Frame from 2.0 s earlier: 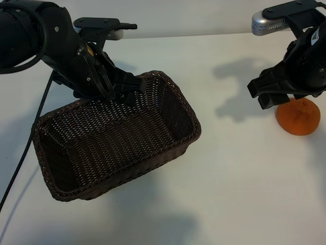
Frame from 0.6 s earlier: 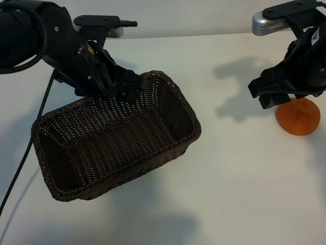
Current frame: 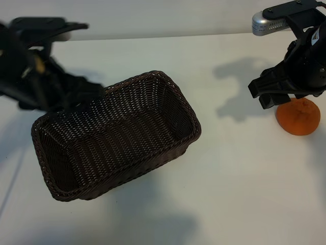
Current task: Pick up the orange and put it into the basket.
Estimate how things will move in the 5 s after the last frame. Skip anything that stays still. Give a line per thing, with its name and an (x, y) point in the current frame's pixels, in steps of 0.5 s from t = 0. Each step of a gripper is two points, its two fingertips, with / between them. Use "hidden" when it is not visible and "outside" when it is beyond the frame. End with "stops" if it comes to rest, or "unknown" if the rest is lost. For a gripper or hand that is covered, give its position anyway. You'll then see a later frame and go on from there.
dark brown wicker basket: (117, 136) (117, 136) (117, 136) (117, 136) (120, 138) (126, 142) (131, 141) (131, 142) (132, 140) (134, 134) (135, 120)
robot's left gripper: (59, 104)/(88, 105) (26, 147)/(56, 142) (31, 151)/(57, 141) (48, 168)/(73, 159) (58, 171)/(77, 163) (61, 167)/(78, 161) (67, 164)/(83, 156) (66, 146)/(81, 137) (64, 135)/(78, 126) (66, 132)/(79, 122) (63, 115)/(76, 105)

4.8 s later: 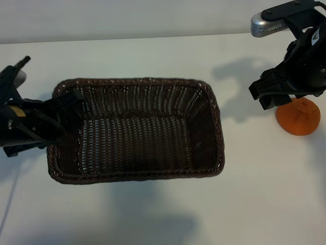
dark brown wicker basket: (135, 130) (135, 105) (151, 92) (166, 79) (173, 85) (177, 92) (176, 96) (176, 100) (177, 101) (177, 103) (178, 105)
robot's left gripper: (67, 127)/(79, 117) (62, 102)/(74, 92) (81, 76)/(93, 66) (102, 74)/(113, 64) (116, 81)/(126, 71) (118, 88)/(128, 79) (119, 95)/(129, 86) (119, 97)/(129, 89) (120, 99)/(130, 90) (119, 105)/(134, 92) (115, 106)/(136, 92)

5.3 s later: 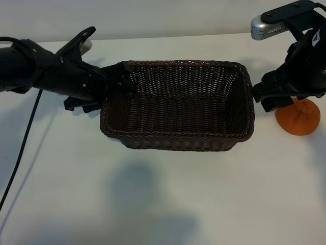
robot's left gripper: (116, 102)/(136, 89) (110, 88)/(132, 78) (107, 66)/(131, 59) (62, 45)/(89, 44) outside/(2, 18) outside outside outside outside outside outside

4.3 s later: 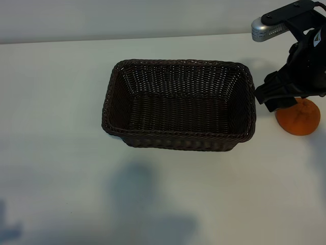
orange: (298, 116) (298, 116) (298, 116) (298, 116) (298, 116) (298, 116) (297, 115) (306, 94) (305, 77) (251, 73) (212, 84)
robot's right gripper: (272, 106)/(298, 95) (272, 105)/(299, 94) (274, 97)/(303, 88) (295, 92)/(324, 87) (288, 103)/(313, 99) (290, 112)/(315, 110) (297, 112)/(301, 112) (302, 101)/(306, 101) (324, 65)/outside (257, 61)/(260, 59) (213, 74)/(216, 73)

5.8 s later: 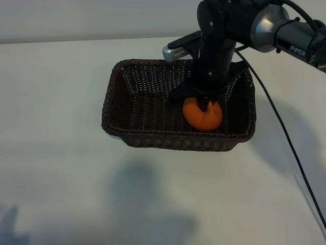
robot's right gripper: (202, 108)/(205, 106) (191, 107)/(213, 98) (193, 65)/(217, 55) (264, 26)/(290, 19) outside outside outside outside outside outside outside

